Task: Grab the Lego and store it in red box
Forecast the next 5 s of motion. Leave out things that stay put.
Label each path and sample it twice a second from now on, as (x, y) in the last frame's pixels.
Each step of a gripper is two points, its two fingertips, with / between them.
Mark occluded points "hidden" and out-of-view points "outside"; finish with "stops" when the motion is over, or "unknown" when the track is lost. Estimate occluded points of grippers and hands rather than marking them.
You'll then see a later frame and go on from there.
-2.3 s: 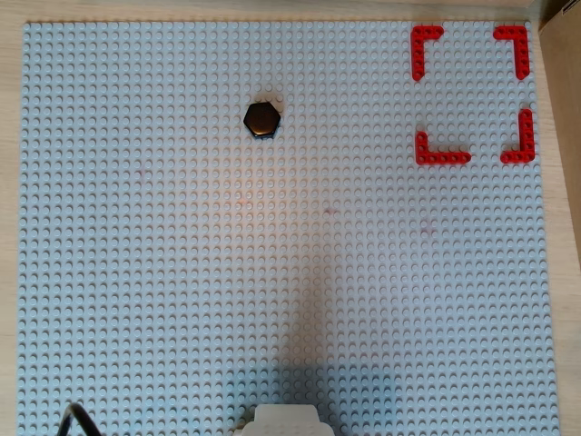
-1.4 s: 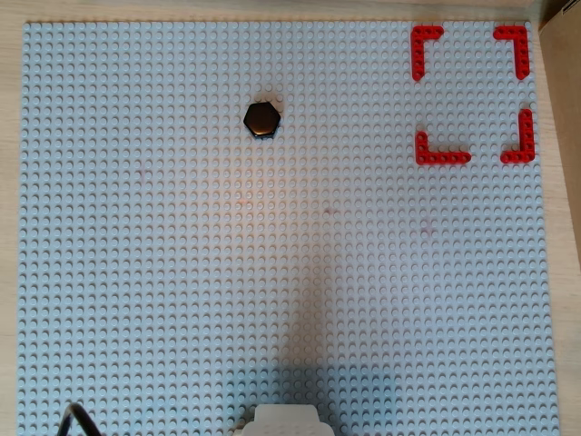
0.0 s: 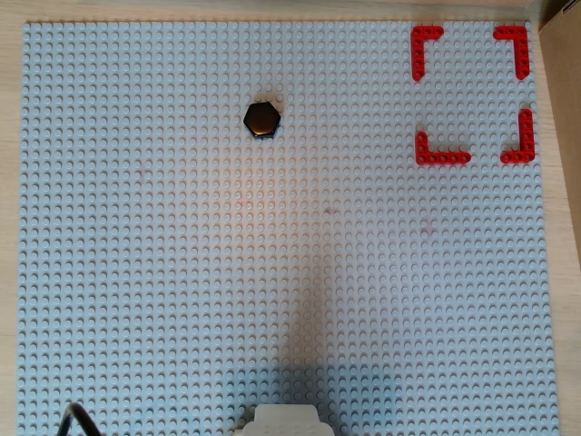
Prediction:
white robot gripper: outside outside outside outside outside outside outside outside (248, 150)/(172, 177) (263, 133)/(198, 153) (278, 116)/(224, 129)

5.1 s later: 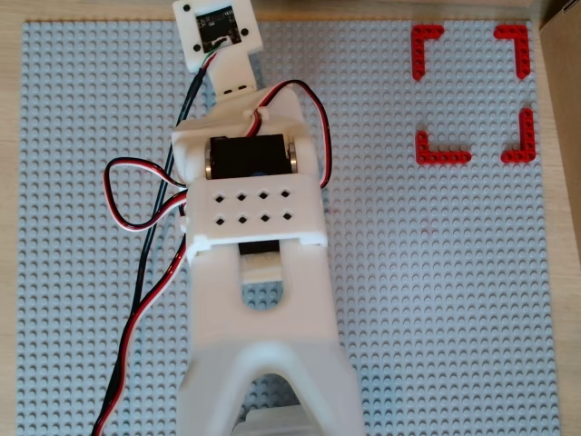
white robot gripper: (281, 113)/(229, 124) (282, 111)/(237, 120) (284, 108)/(245, 115) (322, 107)/(288, 108) (418, 106)/(383, 99) (513, 104)/(478, 90) (487, 118)/(452, 104) (480, 150)/(424, 129) (487, 194)/(395, 161) (490, 220)/(377, 181) outside

